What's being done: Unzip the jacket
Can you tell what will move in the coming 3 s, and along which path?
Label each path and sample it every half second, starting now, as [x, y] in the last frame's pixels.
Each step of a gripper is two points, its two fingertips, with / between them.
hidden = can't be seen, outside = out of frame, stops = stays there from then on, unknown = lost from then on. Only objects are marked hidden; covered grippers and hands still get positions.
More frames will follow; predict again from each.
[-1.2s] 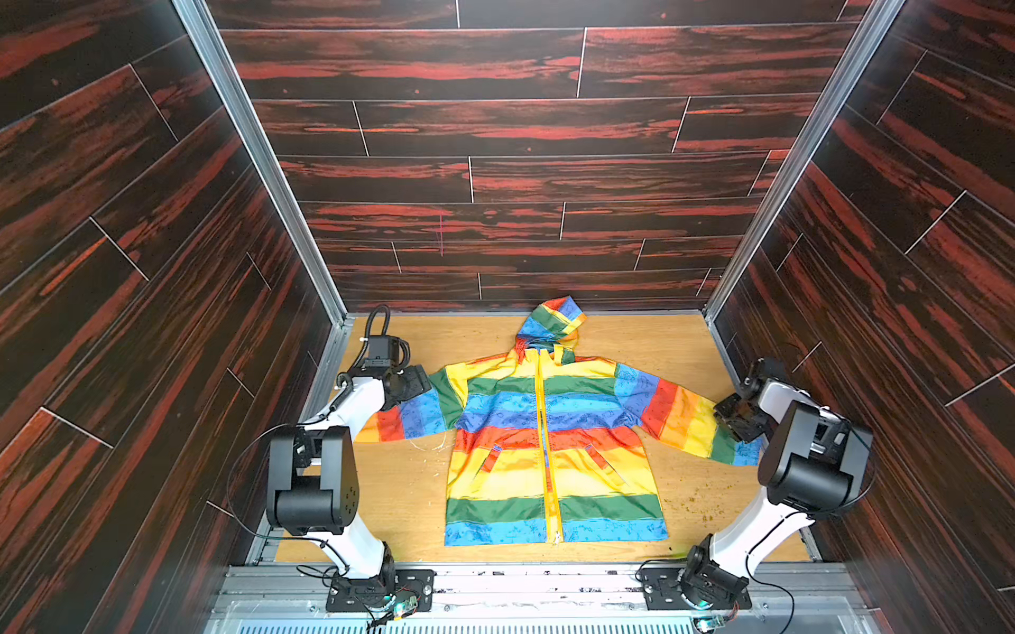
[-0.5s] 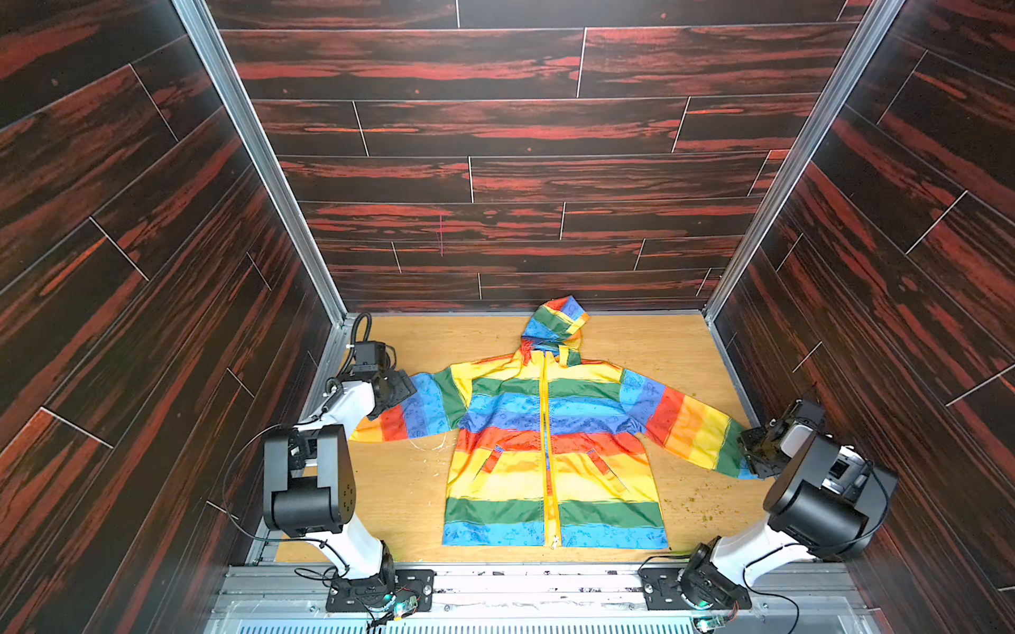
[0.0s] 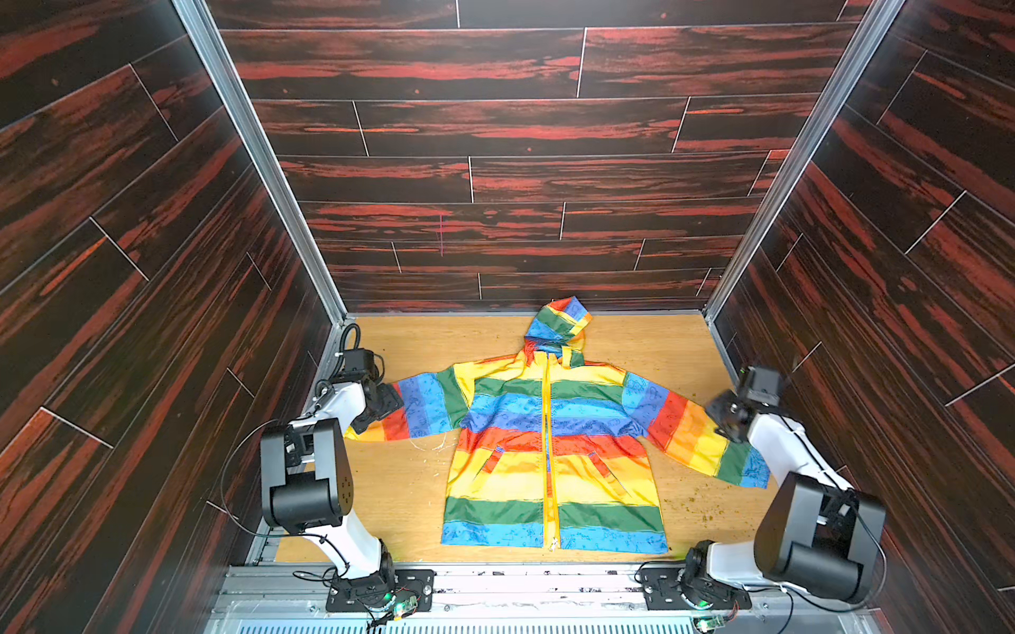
robot's left gripper: [367, 423]/[394, 406] [347, 442]/[373, 426] [357, 436]/[358, 436] [334, 452]/[358, 436] [319, 413]/[356, 389] [358, 418]/[395, 406] [372, 407]/[409, 399]
robot's right gripper: [719, 407]/[731, 420] [654, 382]/[667, 389] [650, 381]/[663, 388] [649, 379]/[663, 386] [678, 366]/[715, 384] [663, 394]/[702, 402] [665, 389]/[703, 396]

